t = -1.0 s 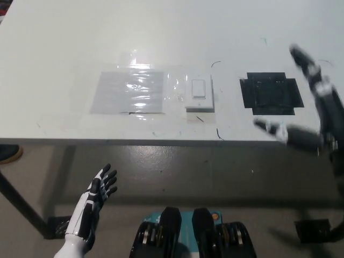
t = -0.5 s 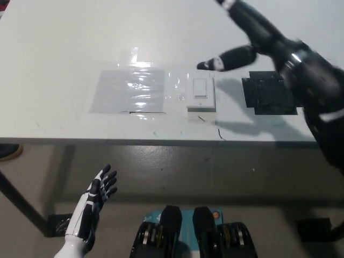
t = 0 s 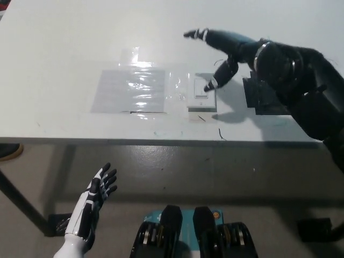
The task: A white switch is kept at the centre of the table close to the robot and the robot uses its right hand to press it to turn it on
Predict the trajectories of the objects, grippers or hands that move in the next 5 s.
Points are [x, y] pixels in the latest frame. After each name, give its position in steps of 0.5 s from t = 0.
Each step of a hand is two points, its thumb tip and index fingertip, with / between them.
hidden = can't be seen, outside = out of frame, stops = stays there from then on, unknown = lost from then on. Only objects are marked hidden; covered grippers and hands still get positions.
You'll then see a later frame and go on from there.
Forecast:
left hand: [96, 179]/[109, 164] [96, 179]/[109, 163] [96, 178]/[109, 162] [96, 176]/[109, 160] [96, 174]/[109, 159] [96, 173]/[109, 158] [96, 173]/[109, 157] [95, 174]/[109, 158] [95, 173]/[109, 157] stops
right hand: [205, 90]/[184, 35] [206, 114]/[181, 67] [202, 130]/[175, 88] [205, 134]/[177, 93] [207, 137]/[179, 95] [216, 147]/[187, 105] [227, 87]/[213, 30] [276, 108]/[261, 23] [250, 207]/[268, 148] [242, 210]/[263, 168] [246, 207]/[267, 164]

